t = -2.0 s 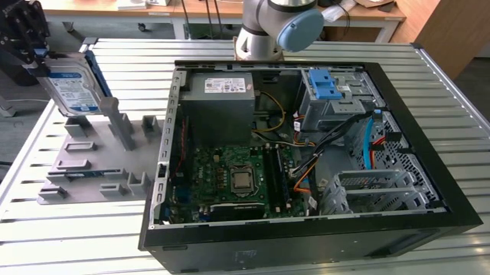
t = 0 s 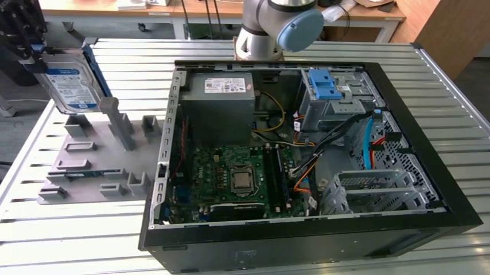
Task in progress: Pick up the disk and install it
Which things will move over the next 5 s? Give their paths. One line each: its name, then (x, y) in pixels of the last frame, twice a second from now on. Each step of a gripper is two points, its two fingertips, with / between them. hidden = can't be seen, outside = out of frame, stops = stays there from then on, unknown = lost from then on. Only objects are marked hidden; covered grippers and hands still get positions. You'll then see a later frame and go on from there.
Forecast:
hard disk in blue caddy: (73, 81) (72, 80) (72, 79) (71, 79) (71, 78) (70, 78) (70, 77) (70, 76) (69, 74) (67, 72) (65, 70)
gripper: (47, 63)/(40, 72) (46, 62)/(40, 71) (46, 61)/(39, 70) (45, 61)/(39, 70) (45, 60)/(38, 69) (44, 59)/(38, 69) (44, 58)/(37, 68) (43, 57)/(36, 66) (42, 55)/(35, 64) (40, 53)/(34, 62) (39, 50)/(32, 60)

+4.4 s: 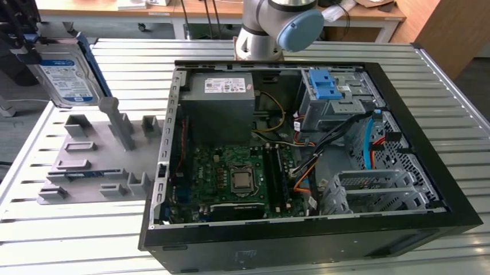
hard disk in blue caddy: (67, 73) (66, 70) (64, 68) (63, 66) (62, 65) (61, 63) (59, 61) (58, 59) (57, 57) (56, 55) (55, 53)
gripper: (40, 53)/(34, 63) (39, 51)/(32, 60) (37, 48)/(30, 58) (36, 46)/(29, 55) (34, 44)/(27, 53) (33, 42)/(26, 51) (31, 40)/(24, 49) (30, 38)/(23, 47) (29, 36)/(22, 45) (28, 34)/(20, 43) (26, 32)/(19, 41)

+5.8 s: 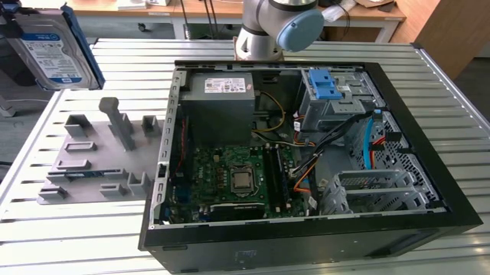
hard disk in blue caddy: (53, 50) (52, 48) (51, 47) (51, 45) (50, 44) (48, 43) (47, 41) (46, 39) (45, 35) (42, 32) (40, 29)
gripper: (24, 28)/(16, 37) (22, 26)/(14, 35) (21, 24)/(13, 33) (20, 23)/(12, 32) (19, 21)/(11, 30) (18, 20)/(10, 29) (17, 18)/(9, 27) (16, 16)/(7, 25) (13, 12)/(4, 20) (10, 8)/(1, 17) (8, 4)/outside

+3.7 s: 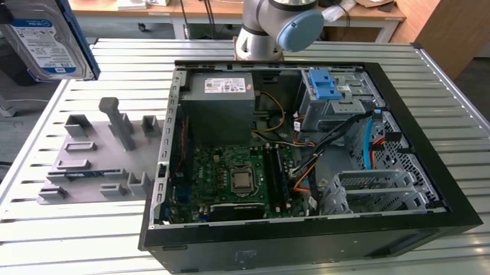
hard disk in blue caddy: (46, 37) (44, 34) (41, 31) (39, 27) (38, 25) (37, 23) (36, 21) (35, 20) (34, 19) (33, 16) (31, 13)
gripper: (15, 14)/(6, 23) (12, 10)/(3, 19) (9, 7)/(0, 15) (7, 3)/outside outside outside outside outside outside outside outside

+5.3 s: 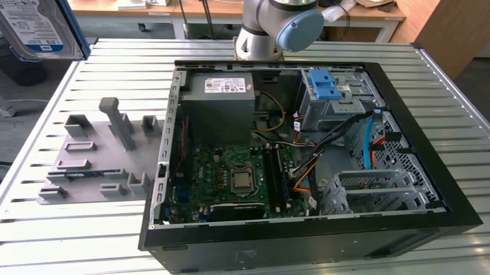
hard disk in blue caddy: (30, 11) (28, 6) (25, 3) (23, 1) (22, 1) (22, 3) (24, 5) (30, 7) (37, 9) (42, 11) (49, 13)

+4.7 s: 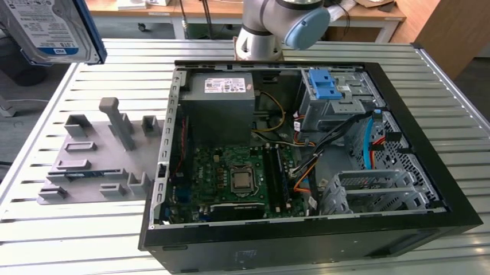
hard disk in blue caddy: (44, 12) (53, 13) (60, 14) (63, 15) (64, 19) (64, 24) (74, 24) (80, 26) (82, 28) (82, 35) (83, 38)
gripper: outside outside outside outside outside outside/(13, 0) outside/(23, 1) outside/(34, 2) outside/(34, 5) outside/(30, 11) (44, 5)/(34, 17)

